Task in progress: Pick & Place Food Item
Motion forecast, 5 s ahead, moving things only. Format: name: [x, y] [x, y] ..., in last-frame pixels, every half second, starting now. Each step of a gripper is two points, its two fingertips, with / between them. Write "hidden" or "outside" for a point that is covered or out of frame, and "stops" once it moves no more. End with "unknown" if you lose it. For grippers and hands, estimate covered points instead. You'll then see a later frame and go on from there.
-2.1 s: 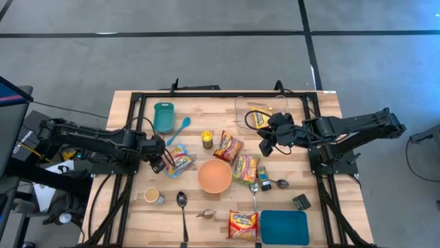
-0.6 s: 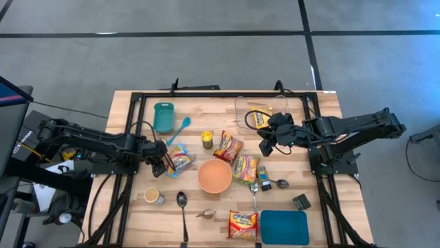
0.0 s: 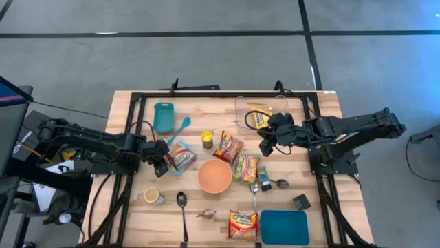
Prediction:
blue and clear snack bag: [181, 158] [183, 157] [185, 155] [187, 151] [188, 141] [194, 137] [207, 141] [216, 145] [219, 149] [219, 152] [218, 154]
robot's left gripper: [165, 163]/[166, 164] [169, 163]/[169, 163] [176, 162]/[176, 162] [184, 151]/[184, 151] [182, 139]/[182, 139] [191, 132]/[191, 132] [206, 140]/[206, 140] [216, 142]/[216, 142] [219, 145]/[219, 145] [217, 149]/[217, 149] [217, 151]/[217, 151]
robot's right gripper: [258, 132]/[260, 129] [258, 132]/[260, 129] [258, 132]/[260, 129] [257, 132]/[260, 129] [255, 131]/[258, 129] [256, 131]/[258, 129] [254, 131]/[256, 127] [249, 138]/[251, 134] [239, 146]/[241, 138] [235, 152]/[237, 141] [235, 152]/[237, 142]

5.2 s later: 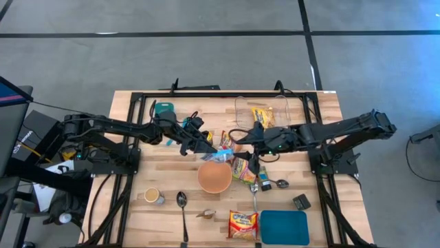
blue and clear snack bag: [218, 155] [218, 155] [218, 156] [219, 156] [220, 156] [223, 156] [234, 153] [248, 134] [264, 114] [280, 100] [283, 99]
robot's right gripper: [233, 154]/[236, 143] [229, 159]/[231, 149] [231, 158]/[232, 152] [231, 157]/[231, 153] [231, 155]/[231, 155] [232, 155]/[232, 155] [241, 151]/[241, 151] [254, 138]/[254, 138] [267, 114]/[267, 114] [283, 99]/[283, 99] [286, 97]/[286, 97]

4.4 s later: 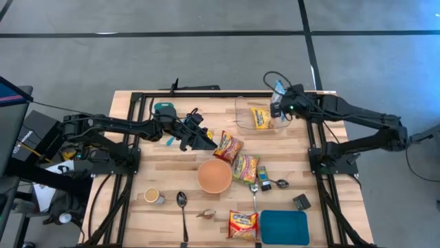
blue and clear snack bag: [280, 100] [282, 99] [283, 102] [280, 107] [279, 111] [280, 113] stops
robot's right gripper: [282, 101]/[282, 101] [286, 96]/[286, 96] [282, 99]/[282, 99] [280, 100]/[280, 100] [280, 105]/[280, 105] [280, 109]/[280, 109] [283, 113]/[283, 113] [281, 114]/[286, 113] [281, 115]/[289, 112] [281, 110]/[288, 108] [279, 104]/[284, 102]

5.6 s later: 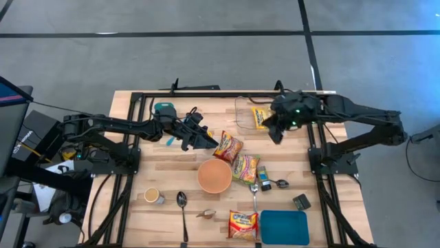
robot's left gripper: [218, 145]/[216, 146] [218, 145]/[216, 146] [218, 139]/[216, 141] [211, 139]/[209, 141] [193, 134]/[193, 134] [205, 121]/[205, 121] [194, 135]/[194, 135] [174, 139]/[174, 139] [173, 131]/[173, 131] [177, 131]/[177, 131] [180, 132]/[180, 132]
robot's right gripper: [261, 125]/[262, 123] [256, 151]/[256, 151] [254, 147]/[254, 147] [256, 147]/[256, 147] [255, 140]/[255, 140] [255, 139]/[255, 139] stops

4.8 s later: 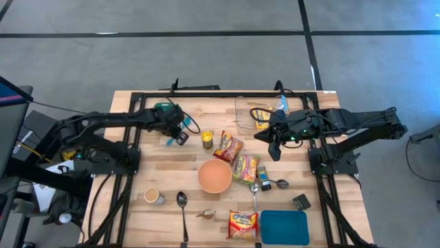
robot's left gripper: [179, 133]/[179, 133] [179, 132]/[179, 132] [179, 127]/[179, 128] [178, 127]/[178, 127] [178, 126]/[178, 126] [178, 126]/[178, 126] [177, 130]/[177, 130] [179, 131]/[179, 131] [183, 134]/[183, 134] [189, 131]/[189, 131] [190, 132]/[190, 132]

